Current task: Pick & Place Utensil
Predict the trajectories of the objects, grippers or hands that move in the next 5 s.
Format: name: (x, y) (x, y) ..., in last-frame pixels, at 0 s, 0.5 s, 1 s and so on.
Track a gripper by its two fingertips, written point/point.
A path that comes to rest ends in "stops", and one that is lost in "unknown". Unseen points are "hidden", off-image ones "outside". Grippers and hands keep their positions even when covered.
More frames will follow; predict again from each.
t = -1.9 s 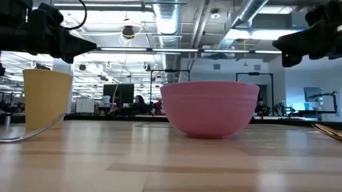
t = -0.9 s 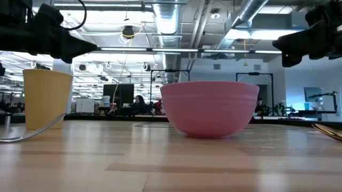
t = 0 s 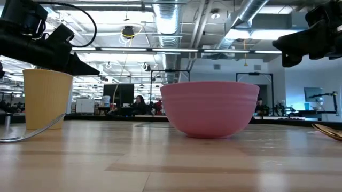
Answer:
pink bowl: (209, 109) (209, 109) (209, 109) (209, 109) (209, 109) (209, 109) (209, 109) (209, 109) (209, 109) (205, 108) (208, 95)
robot's left gripper: (99, 74)/(99, 74) (104, 62)/(104, 62) (104, 58)/(104, 58) (105, 53)/(105, 52) (107, 31)/(107, 30) (119, 20)/(118, 16) (127, 19)/(126, 14) stops
robot's right gripper: (277, 42)/(272, 45) (277, 42)/(272, 45) (276, 42)/(272, 45) (276, 41)/(272, 44) (276, 29)/(272, 32) (276, 5)/(270, 10) (246, 17)/(234, 30) (233, 36)/(210, 52) (229, 93)/(210, 98) (223, 102)/(221, 102) (224, 83)/(223, 83)

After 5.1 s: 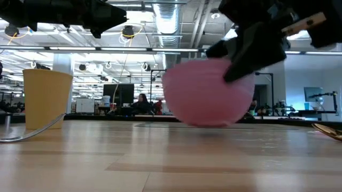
pink bowl: (208, 92) (208, 63) (208, 88) (209, 106) (210, 112) stops
robot's right gripper: (226, 74)/(225, 75) (218, 52)/(217, 52) (208, 81)/(208, 81) (209, 107)/(209, 107) (209, 108)/(208, 107) (211, 109)/(209, 108) (213, 103)/(208, 100) (219, 91)/(213, 88) (249, 93)/(241, 91) (271, 72)/(265, 74) (321, 68)/(315, 73)

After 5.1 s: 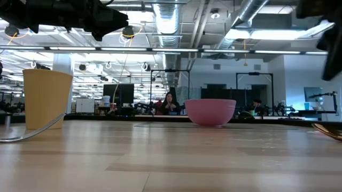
gold spoon with green handle: (331, 133) (331, 133) (331, 133) (331, 134) (329, 129) (322, 102) (303, 84) (284, 74) (265, 76) (245, 78) (234, 84)
robot's right gripper: (335, 74)/(329, 79) outside outside outside outside outside (302, 71)/(302, 71) (268, 79)/(269, 79) (249, 85)/(250, 85) (233, 78)/(234, 79) (225, 95)/(226, 95)

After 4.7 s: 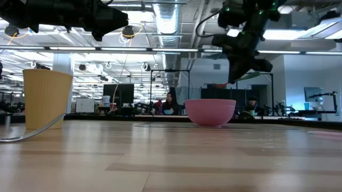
gold spoon with green handle: (238, 79) (232, 88) (226, 96) (221, 105) stops
robot's left gripper: (128, 22)/(128, 17) (129, 25)/(129, 19) (129, 24)/(129, 19) (129, 24)/(129, 19) (129, 24)/(129, 19) (129, 24)/(129, 19) (130, 25)/(129, 19) (134, 29)/(131, 20) (142, 14)/(138, 4) (158, 36)/(158, 29) (144, 69)/(145, 61)
robot's right gripper: (231, 83)/(232, 84) (218, 95)/(219, 95) (212, 106)/(212, 106) (210, 106)/(212, 107) (213, 106)/(216, 108) (212, 92)/(215, 94) (219, 44)/(220, 47) (236, 21)/(236, 24) (235, 43)/(234, 46) stops

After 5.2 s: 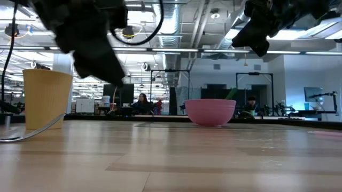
silver fork with red handle: (26, 136) (26, 136) (26, 136) (26, 136) (29, 131) (38, 118) (89, 92) (151, 73) (171, 69) (172, 69) (175, 68)
robot's left gripper: (119, 85)/(118, 76) (26, 106)/(21, 92) outside outside outside outside (110, 87)/(110, 86) (171, 69)/(171, 68) (184, 64)/(185, 63) stops
robot's right gripper: (233, 42)/(233, 45) (233, 42)/(233, 45) (233, 42)/(233, 45) (233, 42)/(233, 45) (233, 42)/(233, 45) (233, 41)/(232, 44) (233, 41)/(232, 44) (227, 34)/(226, 37) (201, 43)/(201, 46) (197, 47)/(198, 50) (202, 50)/(203, 53)

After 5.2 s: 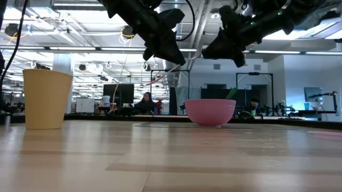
silver fork with red handle: (176, 67) (175, 68) (175, 68) (176, 67) (176, 66) (175, 65) (176, 64) (172, 69) (171, 74) (181, 78) (191, 83)
robot's left gripper: (184, 63)/(184, 63) (183, 63)/(184, 62) (183, 62)/(184, 62) (184, 61)/(185, 61) (185, 60)/(186, 60) (185, 61)/(185, 61) (186, 61)/(186, 60) (185, 63)/(185, 63) (183, 82)/(183, 82) (196, 91)/(197, 91) (199, 93)/(200, 92)
robot's right gripper: (203, 55)/(205, 57) (203, 54)/(204, 57) (200, 46)/(201, 49) (198, 42)/(199, 45) (199, 44)/(199, 45) (203, 54)/(203, 54) (205, 59)/(205, 59) (208, 65)/(209, 66) (213, 72)/(215, 75) (213, 74)/(215, 76) (209, 87)/(209, 87)

